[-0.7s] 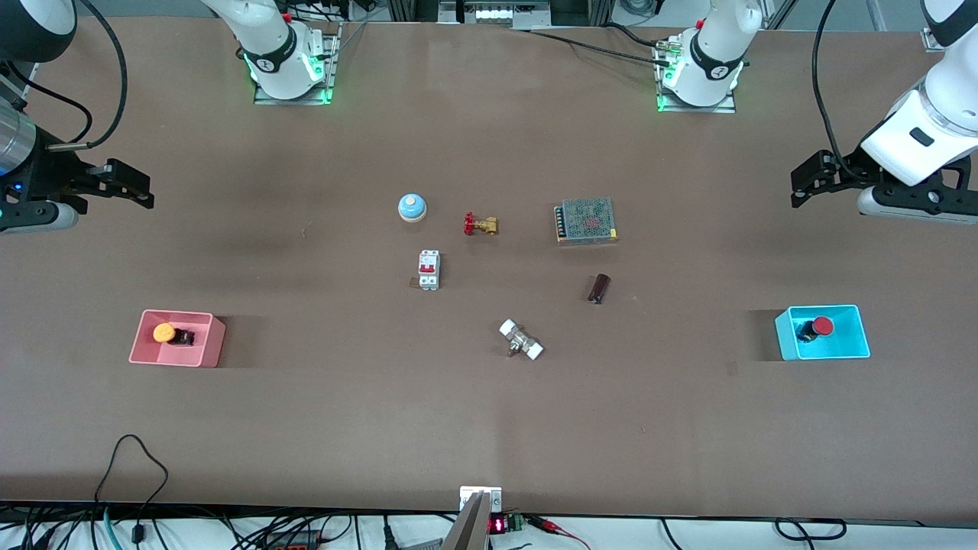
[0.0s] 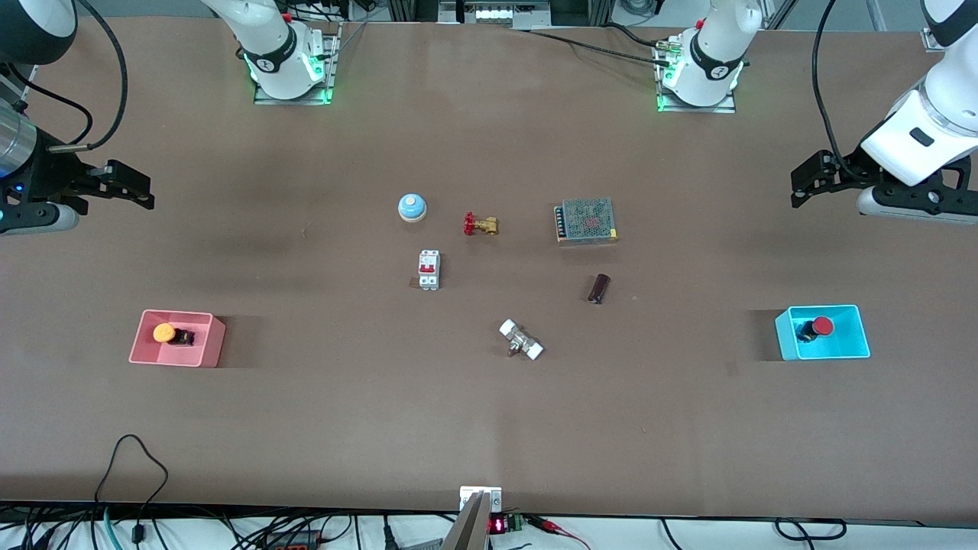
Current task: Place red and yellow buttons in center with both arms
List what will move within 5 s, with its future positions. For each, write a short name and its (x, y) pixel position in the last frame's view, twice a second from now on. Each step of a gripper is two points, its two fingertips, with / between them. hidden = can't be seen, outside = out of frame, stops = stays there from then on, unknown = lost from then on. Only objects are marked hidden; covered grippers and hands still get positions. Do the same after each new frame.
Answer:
red push button: (816, 328) (816, 328) (816, 328) (816, 328) (816, 328) (816, 328) (816, 328) (816, 328) (816, 328) (816, 328) (772, 317)
robot's left gripper: (795, 203)/(857, 210) (795, 203)/(857, 210) (795, 203)/(857, 210) (794, 209)/(855, 216) (812, 290)/(867, 290) (827, 341)/(876, 339) (818, 340)/(863, 340) (802, 330)/(845, 330) (808, 331)/(830, 331) (809, 331)/(826, 331) (831, 329)/(849, 330)
robot's right gripper: (88, 209)/(149, 204) (92, 215)/(151, 210) (108, 234)/(164, 230) (90, 266)/(144, 264) (91, 296)/(141, 294) (122, 320)/(168, 318) (135, 333)/(179, 330) (145, 333)/(188, 330) (151, 331)/(192, 329) stops

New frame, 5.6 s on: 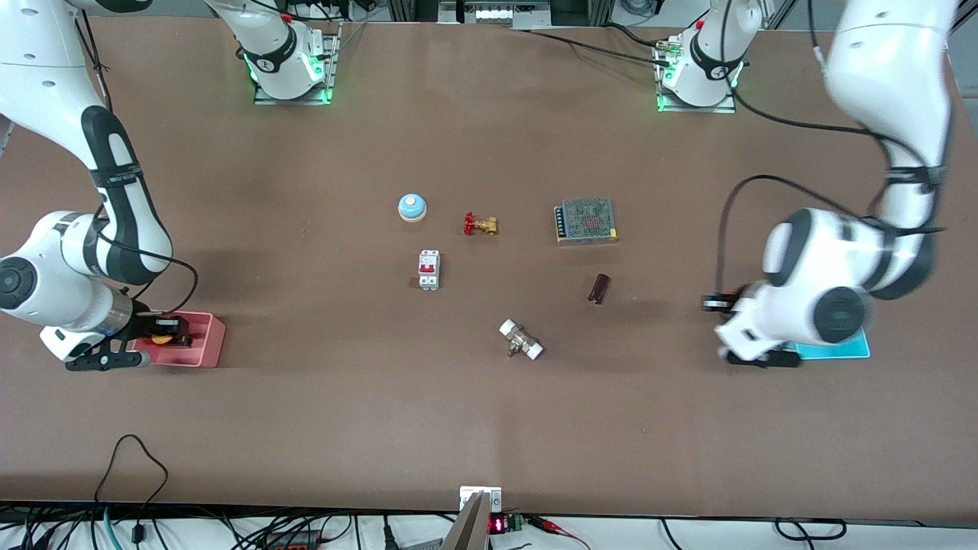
yellow push button: (170, 336) (177, 302) (229, 284) (288, 292) (305, 293) (315, 292) stops
red push button: (720, 302) (675, 289) (651, 277) (644, 269) stops
robot's left gripper: (712, 301)/(730, 302) (663, 288)/(680, 287) (648, 278)/(663, 276) (640, 270)/(656, 268) (640, 272)/(658, 269) (636, 276)/(675, 270) (690, 289)/(738, 289) (754, 270)/(814, 278) (750, 235)/(810, 243) (767, 215)/(829, 223) (772, 234)/(834, 240)
robot's right gripper: (163, 335)/(180, 334) (133, 305)/(152, 302) (222, 281)/(240, 279) (283, 293)/(300, 291) (304, 294)/(319, 291) (306, 294)/(321, 291) (303, 296)/(326, 291) (291, 302)/(327, 296) (221, 295)/(266, 295) (90, 245)/(145, 251) (69, 206)/(128, 212)

